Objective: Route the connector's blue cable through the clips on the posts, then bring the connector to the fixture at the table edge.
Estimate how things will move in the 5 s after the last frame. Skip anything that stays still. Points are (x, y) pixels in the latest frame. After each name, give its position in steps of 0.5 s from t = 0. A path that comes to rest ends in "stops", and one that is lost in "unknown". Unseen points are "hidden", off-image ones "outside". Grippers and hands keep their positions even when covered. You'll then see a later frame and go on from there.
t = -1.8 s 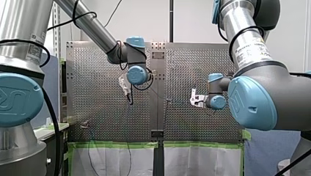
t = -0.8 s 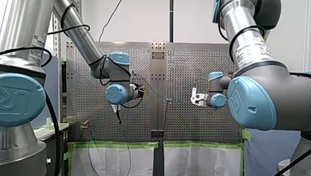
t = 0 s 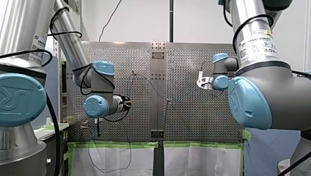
thin blue cable: (128, 103) (129, 100) (130, 98) (130, 97) stops
small cable connector: (203, 86) (210, 73) (217, 73) (223, 73) (228, 73) stops
robot's right gripper: (211, 85) (221, 71) (230, 67) (233, 74) (237, 70) (236, 72) (230, 72) stops

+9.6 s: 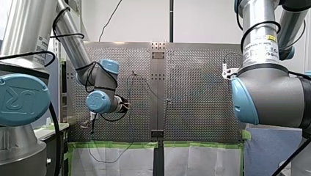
robot's right gripper: (229, 74) (230, 75) (229, 74) (229, 74) (229, 74) (231, 74) (234, 74) (236, 74) (240, 75) (244, 79) (241, 72)

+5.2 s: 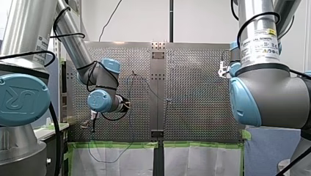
robot's left gripper: (126, 106) (127, 105) (128, 99) (124, 99) (125, 97) (124, 95) stops
robot's right gripper: (238, 73) (227, 77) (208, 77) (197, 80) (187, 86) (174, 92) (161, 94) (165, 95) (168, 94) stops

